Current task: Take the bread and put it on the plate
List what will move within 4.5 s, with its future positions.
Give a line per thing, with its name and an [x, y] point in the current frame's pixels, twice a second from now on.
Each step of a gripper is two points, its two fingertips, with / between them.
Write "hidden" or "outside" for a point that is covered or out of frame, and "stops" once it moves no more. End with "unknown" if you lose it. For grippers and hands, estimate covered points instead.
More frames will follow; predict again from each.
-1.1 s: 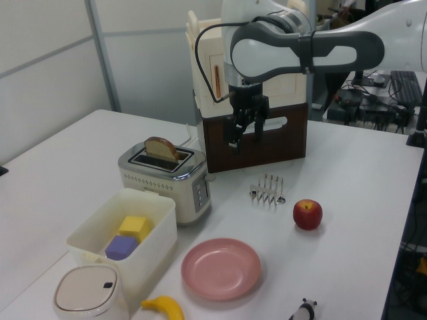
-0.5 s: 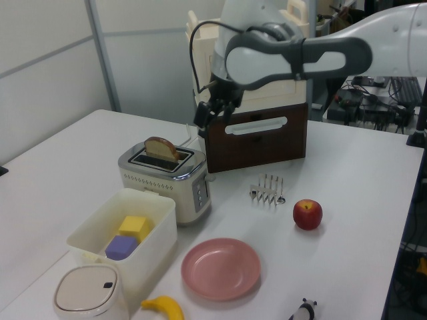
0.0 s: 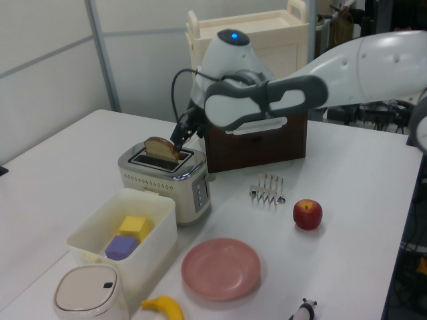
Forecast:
slice of bread: [163, 160] [163, 160] [162, 150] [174, 132] [195, 151] [205, 198] [205, 229] [208, 222] [210, 241] [207, 271]
gripper: [198, 137]/[177, 149] [181, 145]/[162, 157] [164, 139]/[159, 142] [171, 105]/[168, 106] [197, 116]/[195, 117] [192, 181]/[191, 182] [186, 215]/[186, 217] [190, 206]/[190, 209] [195, 209]/[193, 223] [196, 195]/[190, 227]

